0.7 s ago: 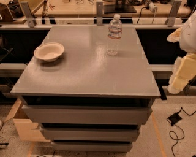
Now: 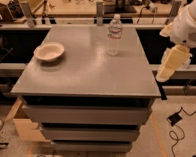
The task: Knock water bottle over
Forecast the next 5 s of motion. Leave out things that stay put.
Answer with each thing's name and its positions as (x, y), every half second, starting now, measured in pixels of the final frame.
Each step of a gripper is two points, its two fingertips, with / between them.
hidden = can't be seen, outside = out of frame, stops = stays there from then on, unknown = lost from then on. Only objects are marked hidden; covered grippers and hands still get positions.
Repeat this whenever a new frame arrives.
robot gripper with yellow fingers: (160, 79)/(161, 33) (150, 73)/(155, 33) (140, 67)/(150, 32) (130, 61)/(143, 31) (119, 53)/(136, 29) (113, 48)/(131, 28) (107, 44)/(126, 26) (103, 42)/(120, 26) (103, 39)/(114, 28) (106, 36)/(110, 30) (109, 36)/(113, 30)

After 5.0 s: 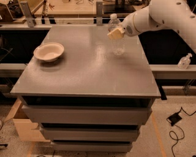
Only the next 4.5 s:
clear plastic water bottle: (117, 36) (119, 37) (118, 40) (116, 45) (114, 48) (112, 50) (111, 51) (110, 52) (110, 53) (111, 51)
robot gripper with yellow fingers: (109, 36)/(113, 30) (111, 39)/(114, 32) (111, 44)/(113, 36) (109, 50)/(111, 41) (106, 54)/(108, 45) (104, 55)/(106, 46) (103, 57)/(105, 48) (103, 59)/(105, 47) (104, 64)/(104, 42) (108, 64)/(109, 38)

